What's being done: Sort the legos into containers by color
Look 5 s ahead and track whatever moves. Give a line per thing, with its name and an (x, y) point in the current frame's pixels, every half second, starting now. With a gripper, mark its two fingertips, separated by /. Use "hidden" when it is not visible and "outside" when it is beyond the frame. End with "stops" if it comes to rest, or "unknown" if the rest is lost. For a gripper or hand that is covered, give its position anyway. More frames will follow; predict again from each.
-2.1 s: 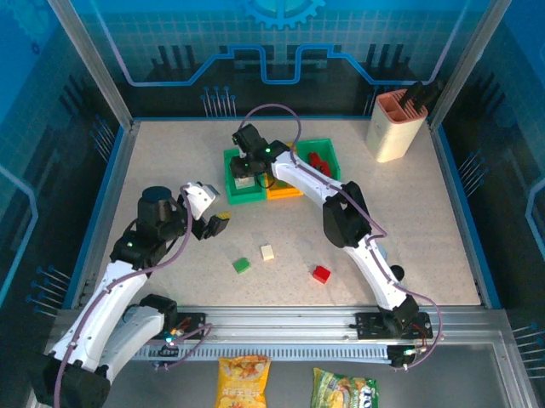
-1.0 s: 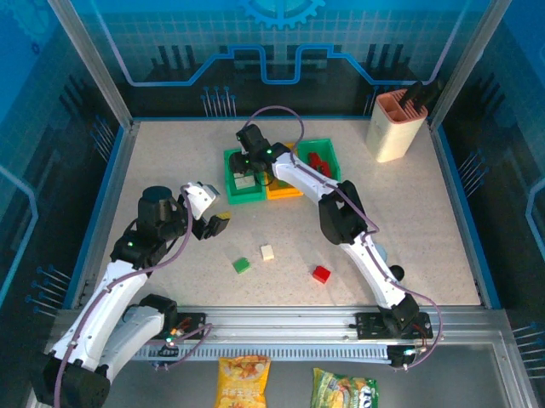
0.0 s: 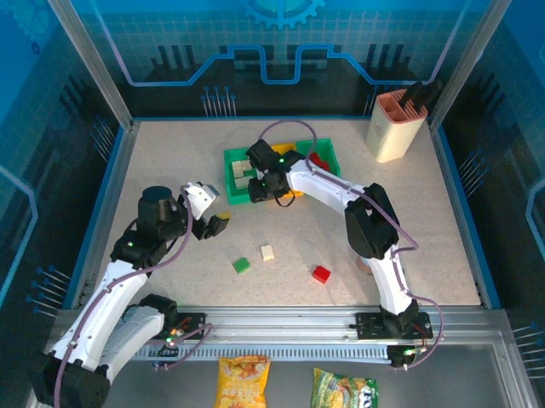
white lego brick: (267, 252) (267, 252) (267, 252) (268, 252) (265, 244) (257, 219) (250, 193) (246, 181) hidden hidden hidden
robot's right gripper: (256, 198)/(266, 195) (254, 235)/(266, 230) (259, 249)/(272, 244) (263, 253)/(273, 249) (262, 249)/(272, 246) (250, 217)/(260, 213) (244, 188)/(253, 185) (243, 180)/(252, 177) (246, 174)/(255, 171) (243, 176)/(254, 173) (243, 178)/(254, 175)

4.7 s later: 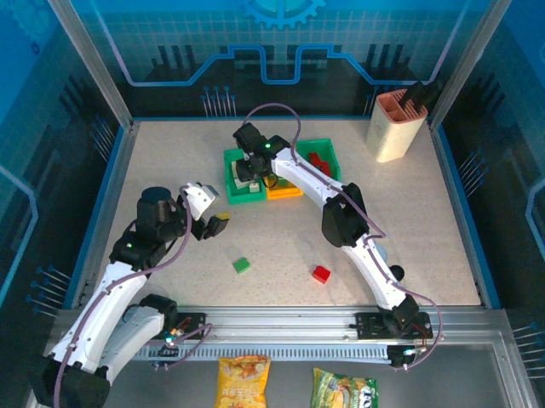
green lego brick: (241, 265) (241, 265) (241, 265) (241, 265) (241, 265) (241, 265) (240, 265) (242, 258) (245, 251) (248, 243) (261, 207)
robot's left gripper: (212, 195)/(228, 213) (212, 195)/(228, 213) (212, 195)/(228, 213) (212, 195)/(228, 213) (212, 197)/(228, 214) (210, 198)/(226, 215) (196, 193)/(216, 208) (183, 189)/(207, 202) (187, 190)/(210, 203) (205, 191)/(225, 208) (214, 192)/(231, 211)
robot's right gripper: (243, 176)/(254, 173) (242, 184)/(252, 178) (250, 217)/(254, 205) (250, 249)/(244, 234) (245, 268)/(236, 254) (245, 269)/(237, 257) (245, 270)/(237, 257) (248, 270)/(240, 256) (247, 269)/(242, 259) (252, 252)/(249, 242) (263, 216)/(265, 209)

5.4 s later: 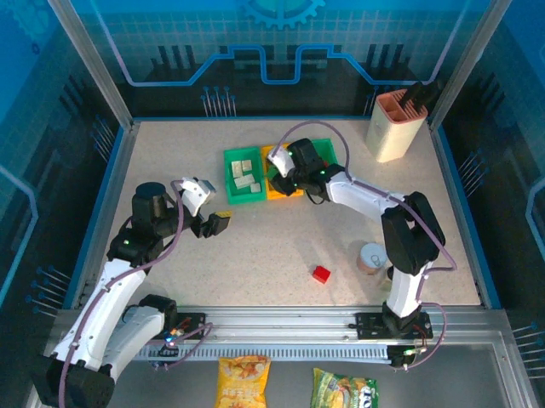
green lego brick: (272, 173) (282, 173) hidden hidden hidden (290, 183) stops
red lego brick: (321, 274) (321, 274) (321, 274) (321, 274) (321, 274) (321, 274) (322, 274) (321, 276) (322, 251) (324, 219) (325, 187)
robot's right gripper: (274, 182)/(279, 176) (284, 176)/(291, 173) (283, 175)/(295, 173) (285, 177)/(297, 175) (298, 205)/(310, 201) (308, 260)/(323, 249) (313, 276)/(327, 266) (317, 279)/(326, 272) (313, 272)/(321, 267) (319, 232)/(328, 229) (321, 187)/(329, 184)

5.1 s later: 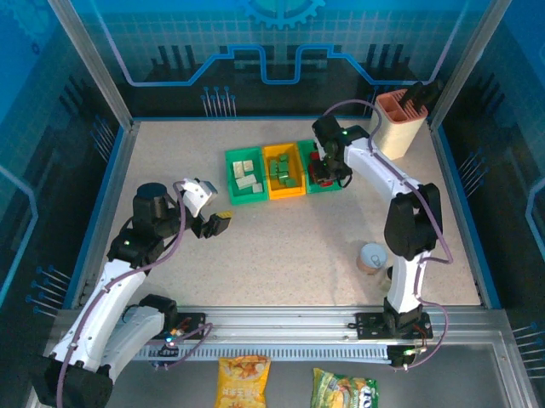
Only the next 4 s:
red lego brick: (325, 180) (320, 173) (315, 165) (309, 158) stops
robot's left gripper: (215, 192)/(231, 212) (215, 192)/(231, 212) (216, 192)/(232, 212) (216, 193)/(233, 213) (205, 187)/(229, 208) (193, 185)/(223, 194) (171, 204)/(201, 205) (179, 194)/(206, 194) (182, 191)/(210, 192)
robot's right gripper: (321, 181)/(330, 179) (315, 164)/(324, 163) (304, 148)/(313, 147) (305, 151)/(317, 151) (317, 153)/(338, 152) (353, 169)/(384, 169) (365, 192)/(395, 190) (359, 190)/(388, 188) (354, 192)/(383, 189)

